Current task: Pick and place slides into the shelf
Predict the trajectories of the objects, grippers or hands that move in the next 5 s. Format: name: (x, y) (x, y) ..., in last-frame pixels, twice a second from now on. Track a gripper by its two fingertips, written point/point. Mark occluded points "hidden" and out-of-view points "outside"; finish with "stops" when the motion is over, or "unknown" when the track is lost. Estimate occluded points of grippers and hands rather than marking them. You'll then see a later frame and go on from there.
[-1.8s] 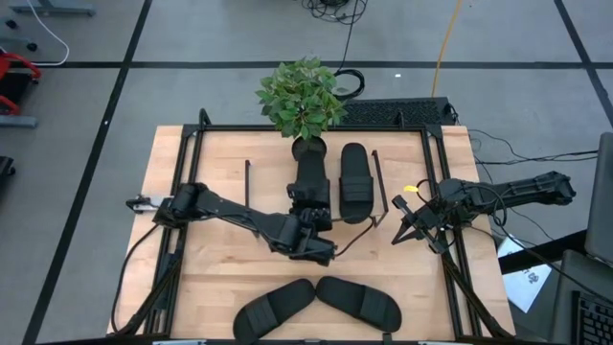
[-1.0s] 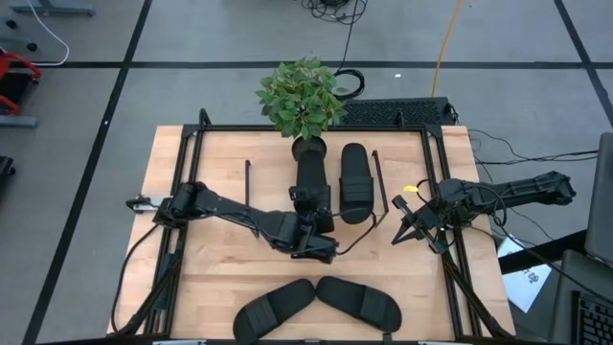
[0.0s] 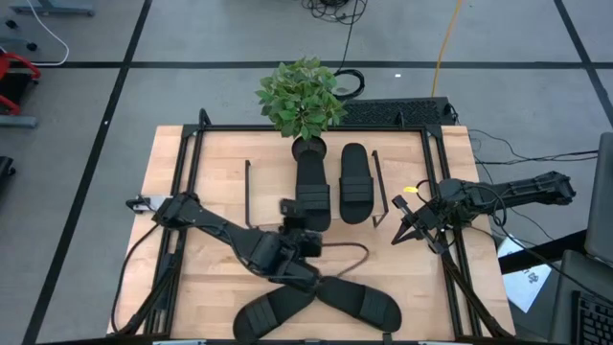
robot's left gripper: (306, 209)/(306, 214) (291, 210)/(291, 210) (263, 186)/(264, 186) (241, 176)/(241, 176) (229, 174)/(229, 174) (231, 185)/(231, 185) (238, 182)/(238, 182) (242, 178)/(242, 178) (246, 172)/(246, 172) (246, 167)/(246, 167) (248, 165)/(248, 165)
robot's right gripper: (392, 244)/(392, 244) (391, 243)/(391, 243) (388, 224)/(388, 224) (388, 197)/(388, 197) (391, 184)/(391, 184) (391, 184)/(391, 184) (392, 185)/(392, 185) (390, 186)/(390, 186) (383, 194)/(383, 194) (381, 202)/(381, 202) (380, 209)/(380, 209)

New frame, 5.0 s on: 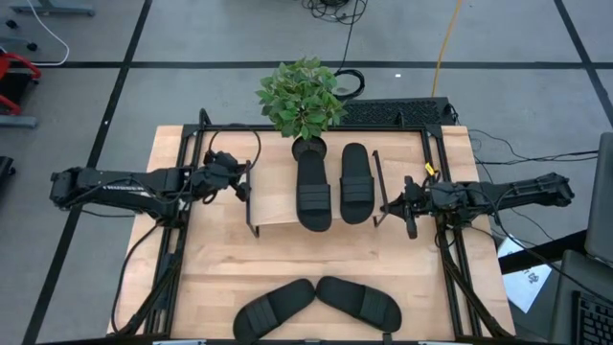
robot's left gripper: (248, 165)/(248, 165) (249, 165)/(249, 165) (248, 163)/(248, 164) (244, 164)/(244, 164) (237, 160)/(237, 160) (250, 188)/(250, 188) (267, 241)/(267, 241) (270, 252)/(270, 252) stops
robot's right gripper: (380, 209)/(380, 209) (381, 216)/(381, 216) (381, 215)/(381, 215) (387, 200)/(387, 200) (390, 192)/(390, 192) (393, 192)/(393, 192) (400, 220)/(400, 220) (418, 247)/(418, 247) (419, 267)/(419, 267) (402, 283)/(398, 278) (399, 304)/(393, 292)

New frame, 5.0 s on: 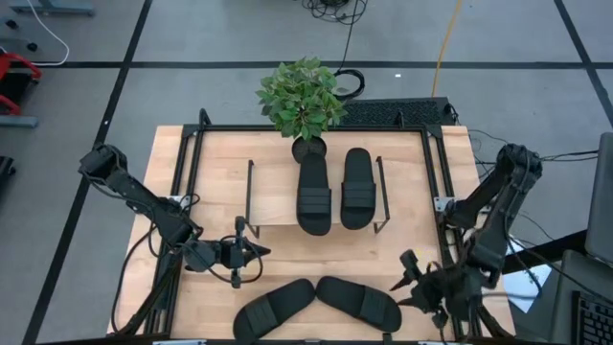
black slide sandal: (359, 303) (359, 303) (359, 303) (359, 303) (359, 303) (358, 302) (355, 299) (349, 294) (347, 293) (344, 279) (343, 261)
robot's right gripper: (399, 304)/(393, 292) (396, 302)/(394, 291) (393, 303)/(392, 295) (392, 302)/(389, 292) (388, 307)/(385, 296) (381, 305)/(378, 296) (374, 298)/(374, 290) (367, 290)/(367, 289) (365, 285)/(365, 285) (365, 269)/(365, 269) (362, 248)/(362, 248)

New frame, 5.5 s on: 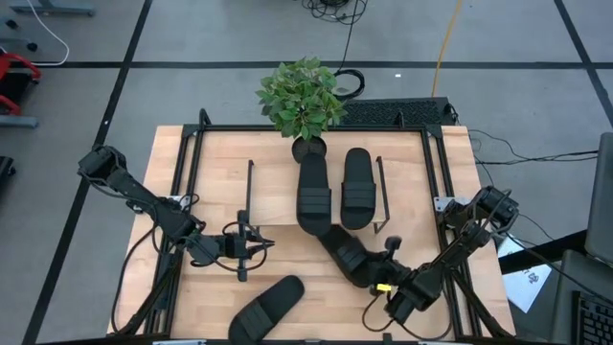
black slide sandal: (344, 253) (343, 258) (343, 263) (343, 265) (343, 265) (343, 265) (343, 265) (343, 265) (343, 265) (341, 272) (340, 278)
robot's left gripper: (275, 242)/(275, 244) (276, 242)/(276, 244) (275, 253)/(275, 255) (289, 271)/(288, 272) (326, 275)/(326, 277) (337, 273)/(337, 279) (330, 263)/(333, 289) (330, 262)/(337, 288) (340, 262)/(345, 288) (340, 280)/(341, 286) (335, 292)/(335, 292)
robot's right gripper: (364, 254)/(364, 253) (363, 271)/(363, 270) (364, 287)/(364, 273) (372, 279)/(373, 265) (382, 253)/(384, 247) (392, 246)/(392, 246) (390, 252)/(390, 252) (390, 253)/(390, 252) (390, 253)/(390, 253) (390, 253)/(390, 253) (389, 268)/(389, 267)

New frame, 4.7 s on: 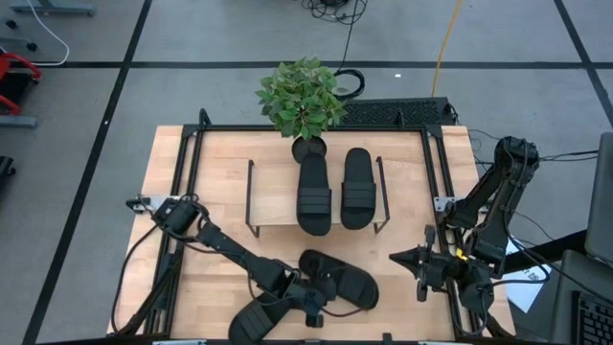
black slide sandal: (340, 279) (340, 278) (341, 279) (340, 279) (339, 279) (339, 279) (340, 278) (347, 274) (355, 268) (363, 263) (363, 252)
robot's left gripper: (337, 292)/(337, 293) (337, 288)/(337, 290) (339, 291)/(336, 304) (331, 289)/(329, 305) (325, 291)/(323, 307) (323, 287)/(322, 303) (329, 276)/(329, 289) (332, 281)/(332, 290) (322, 286)/(321, 294) (301, 276)/(301, 284) (298, 273)/(298, 281)
robot's right gripper: (390, 256)/(390, 255) (388, 288)/(388, 288) (382, 299)/(379, 291) (369, 293)/(366, 283) (361, 290)/(359, 278) (360, 290)/(357, 278) (354, 286)/(351, 274) (348, 280)/(346, 272) (350, 272)/(350, 272) (369, 266)/(369, 265) (374, 247)/(374, 247)

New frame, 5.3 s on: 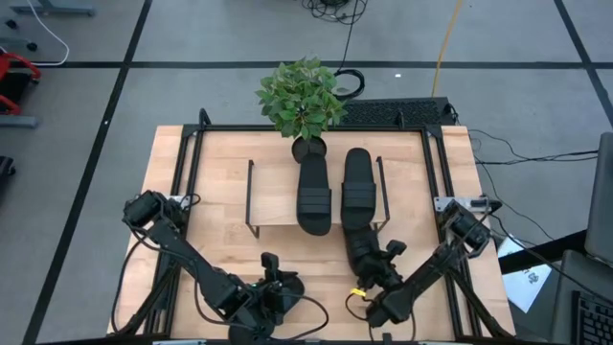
robot's right gripper: (368, 244)/(368, 243) (359, 253)/(361, 250) (361, 265)/(366, 255) (381, 267)/(381, 266) (383, 262)/(383, 262) (378, 259)/(378, 259) (371, 264)/(371, 264) (371, 264)/(371, 264) (379, 279)/(379, 279) (358, 292)/(358, 292) (348, 297)/(348, 297)

